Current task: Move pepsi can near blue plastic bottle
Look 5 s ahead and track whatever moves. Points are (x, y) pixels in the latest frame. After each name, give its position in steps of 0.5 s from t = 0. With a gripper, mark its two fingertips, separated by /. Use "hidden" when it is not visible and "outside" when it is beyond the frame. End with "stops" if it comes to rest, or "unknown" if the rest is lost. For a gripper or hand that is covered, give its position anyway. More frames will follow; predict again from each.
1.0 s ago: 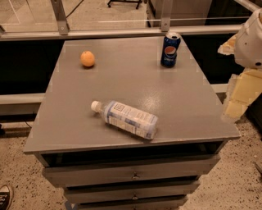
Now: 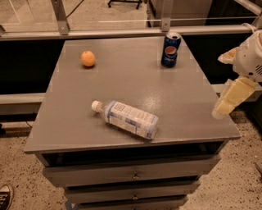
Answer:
robot gripper with yellow fingers: (216, 116)/(219, 59) (203, 96)/(216, 49) (192, 78)/(212, 39) (189, 77)/(211, 40) (185, 74)/(210, 41) (176, 65)/(202, 37) (168, 60)/(194, 36) (162, 58)/(184, 37) (160, 55)/(172, 41) (162, 52)/(172, 41) (159, 55)/(169, 43)

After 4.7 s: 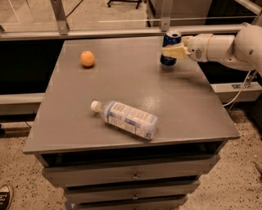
blue Pepsi can: (170, 48) (166, 54) (162, 59) (158, 66) (154, 75) (148, 82) (144, 88) (142, 91) (144, 94) stops
robot gripper with yellow fingers: (162, 51)/(172, 40) (158, 57)/(167, 45) (153, 63)/(163, 50) (149, 70)/(159, 56) (145, 78)/(154, 63) (140, 86)/(149, 71) (136, 93)/(145, 76) (134, 96)/(144, 77) (139, 102)/(146, 74) (154, 99)/(158, 64) (181, 76)/(186, 40)

